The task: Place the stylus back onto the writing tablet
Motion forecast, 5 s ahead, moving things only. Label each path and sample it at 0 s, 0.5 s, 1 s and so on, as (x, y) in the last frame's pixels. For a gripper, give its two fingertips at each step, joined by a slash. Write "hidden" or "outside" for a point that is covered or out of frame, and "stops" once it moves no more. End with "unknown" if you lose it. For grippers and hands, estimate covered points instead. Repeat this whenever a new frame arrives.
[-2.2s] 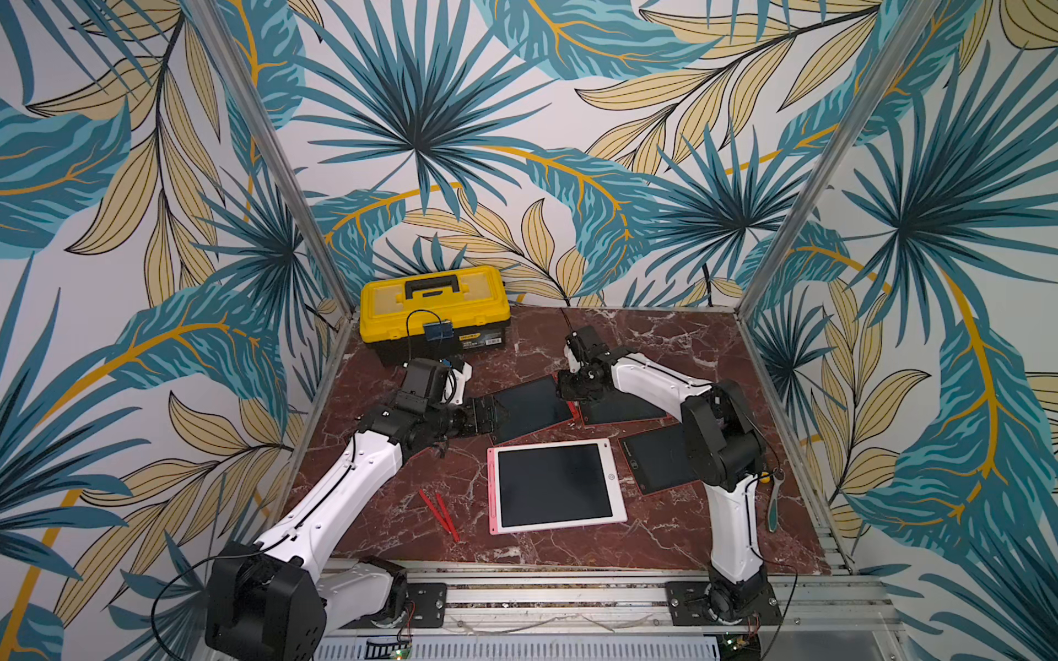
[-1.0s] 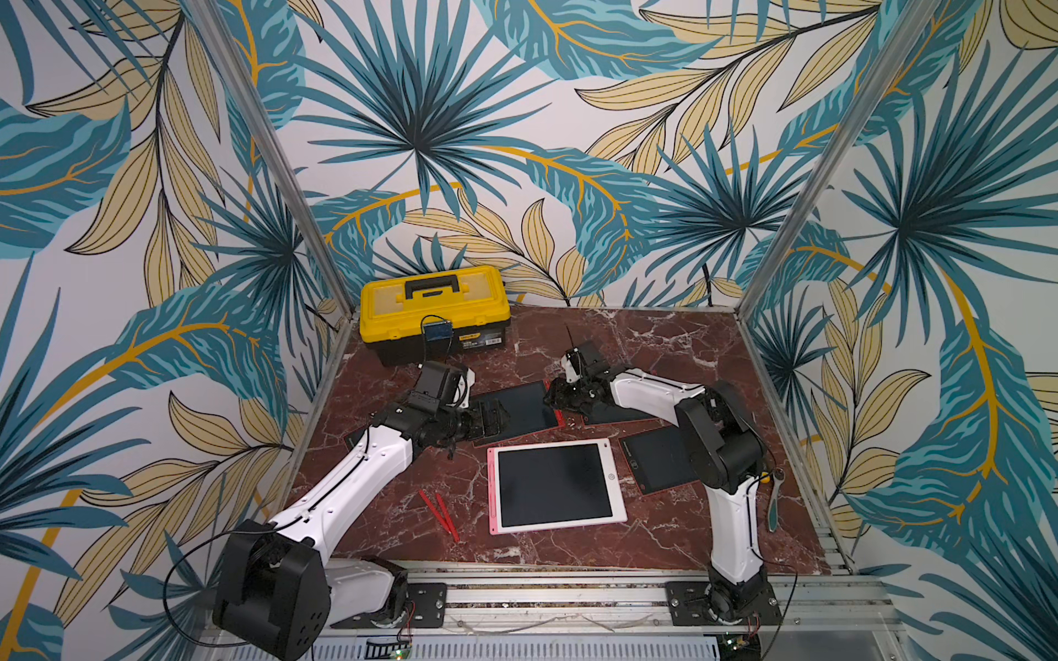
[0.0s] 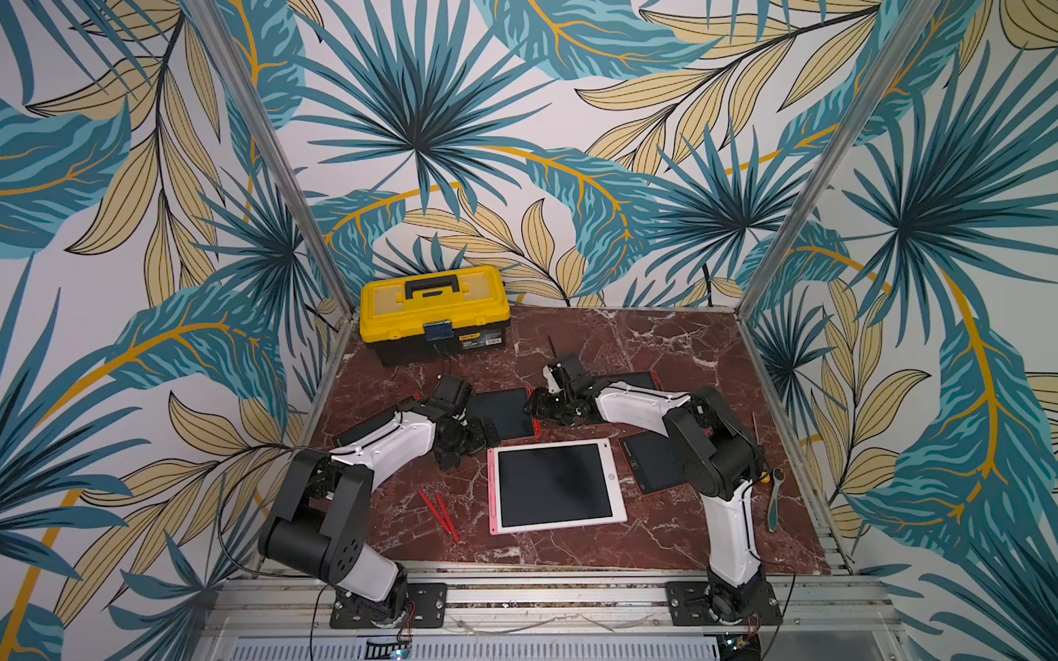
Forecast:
large white and pink writing tablet: (555, 484) (555, 484) (555, 484) (555, 484) (555, 484) (555, 484) (553, 483) (543, 478) (534, 473) stops
left gripper: (491, 445)/(489, 431) (494, 428)/(493, 415) (499, 413)/(496, 400) (495, 428)/(492, 415) (508, 444)/(504, 431) (514, 457)/(510, 444) (508, 469)/(505, 456) (489, 474)/(490, 462) (471, 479)/(475, 467) (455, 495)/(465, 485) (440, 509)/(455, 501)
right gripper: (531, 413)/(529, 405) (529, 411)/(527, 403) (527, 397)/(526, 388) (551, 411)/(549, 400) (586, 448)/(584, 435) (598, 472)/(596, 460) (598, 473)/(596, 462) (588, 464)/(586, 451) (578, 454)/(577, 441) (561, 455)/(559, 445) (547, 461)/(545, 453)

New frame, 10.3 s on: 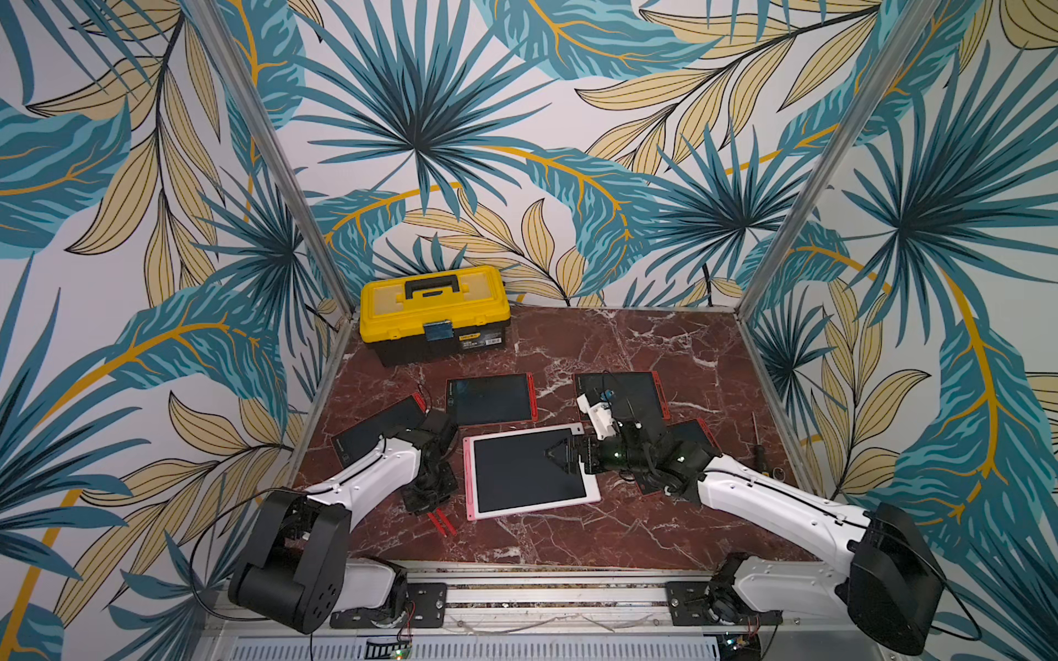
red stylus: (443, 514) (442, 516) (445, 511) (449, 502) (452, 499) (453, 498) (453, 495) (455, 488) (459, 481) (464, 474) (467, 471)
left gripper: (436, 504)/(445, 501) (435, 506)/(442, 502) (438, 502)/(445, 498) (443, 494)/(449, 490) (445, 490)/(452, 487) (446, 488)/(453, 485) (447, 486)/(454, 483) (450, 479)/(456, 476) (452, 471)/(459, 468) (457, 463)/(464, 460) (460, 459)/(466, 456)
right gripper: (547, 456)/(546, 448) (547, 456)/(546, 448) (547, 456)/(545, 448) (542, 457)/(540, 448) (532, 458)/(531, 449) (527, 458)/(526, 449) (527, 458)/(526, 449) (512, 464)/(511, 455) (495, 469)/(493, 461) (482, 469)/(481, 460) (473, 473)/(472, 462)

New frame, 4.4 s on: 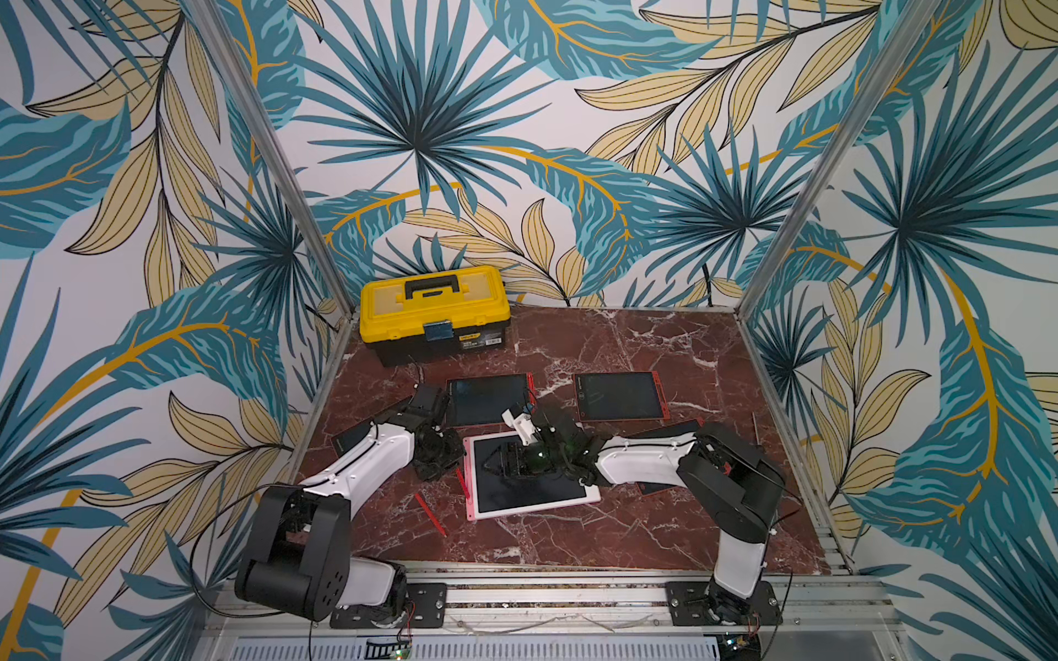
red stylus: (463, 474) (466, 471) (468, 471) (469, 471) (469, 471) (470, 471) (483, 464) (530, 440) (552, 419) stops
left gripper: (456, 464)/(463, 461) (460, 459)/(466, 456) (461, 458)/(467, 455) (461, 458)/(468, 454) (461, 458)/(468, 454) (463, 456)/(469, 450) (474, 441)/(478, 429) (507, 407)/(504, 390) (535, 400)/(532, 381) (548, 394)/(543, 378) (550, 395)/(547, 386)
right gripper: (484, 468)/(483, 459) (474, 473)/(473, 461) (469, 474)/(469, 464) (466, 476)/(466, 468) (466, 478)/(466, 471) (467, 477)/(467, 471) (482, 471)/(480, 466) (530, 447)/(530, 442) (554, 430)/(553, 423) stops

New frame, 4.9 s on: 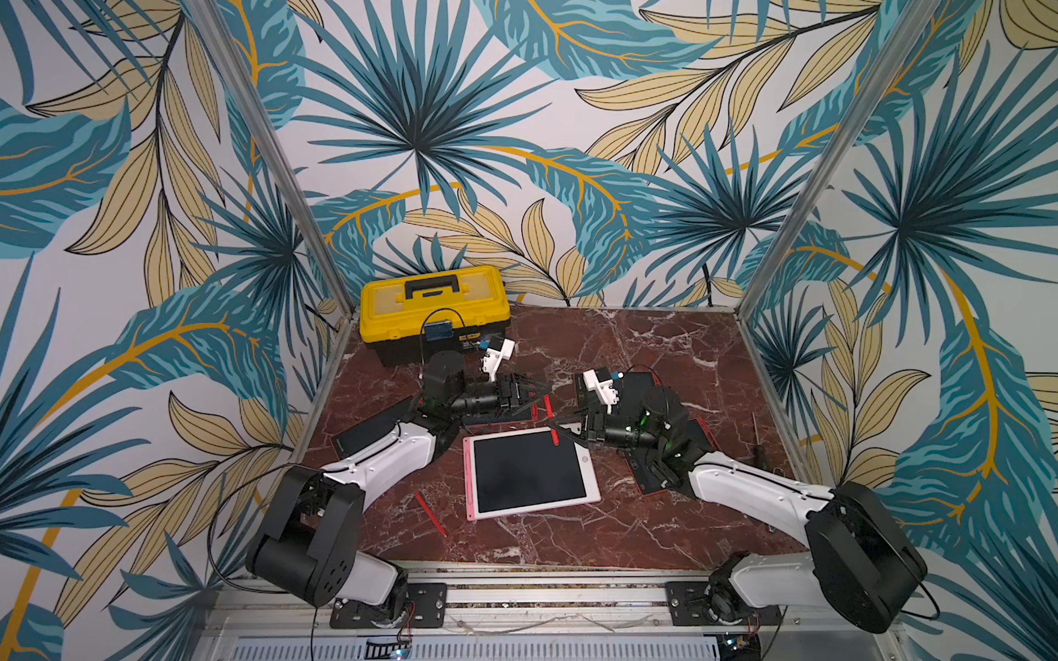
red stylus: (552, 420) (552, 421) (552, 421) (549, 421) (554, 418) (564, 424) (572, 428) stops
left gripper: (550, 395)/(547, 385) (549, 397)/(547, 388) (549, 397)/(547, 390) (546, 397)/(544, 392) (549, 395)/(547, 390) (559, 400)/(558, 394) (567, 403)/(566, 397) stops
right gripper: (554, 430)/(552, 423) (554, 430)/(552, 423) (554, 436)/(552, 423) (580, 433)/(580, 420) (580, 425)/(580, 410) (573, 425)/(572, 413) (572, 427)/(571, 419) stops

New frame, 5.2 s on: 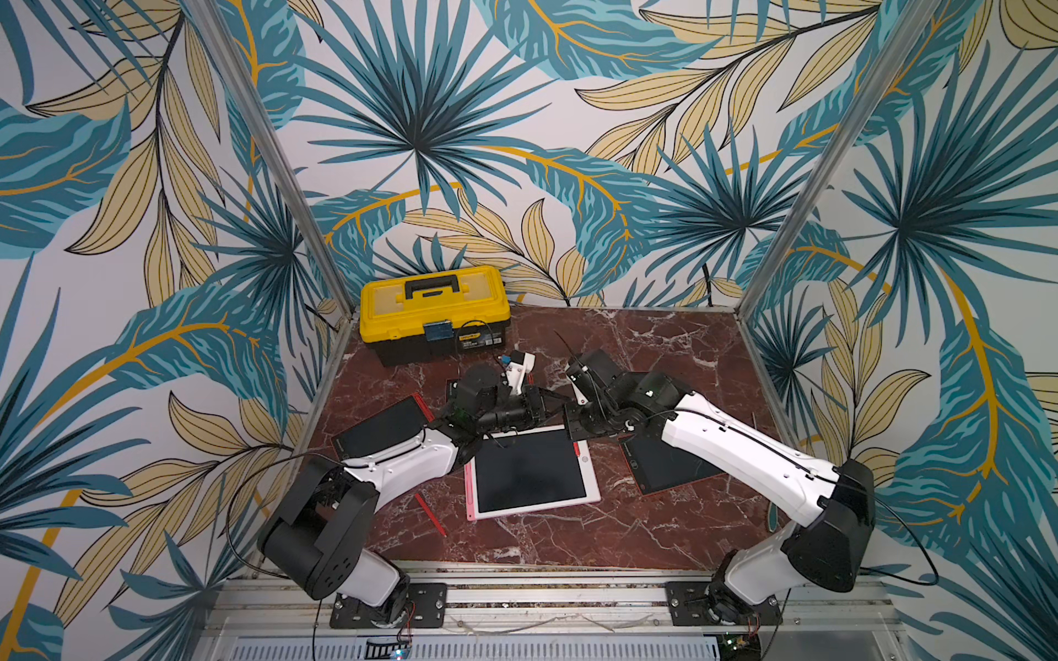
red stylus: (574, 431) (603, 417) (633, 403) (660, 393) stops
left gripper: (569, 405)/(567, 398) (572, 420)/(571, 412) (575, 434)/(575, 425) (577, 446)/(579, 436) (578, 449)/(580, 439) (584, 447)/(586, 438) stops
right gripper: (574, 430)/(572, 423) (603, 415)/(601, 409) (632, 401)/(630, 395) (659, 389)/(657, 383) stops

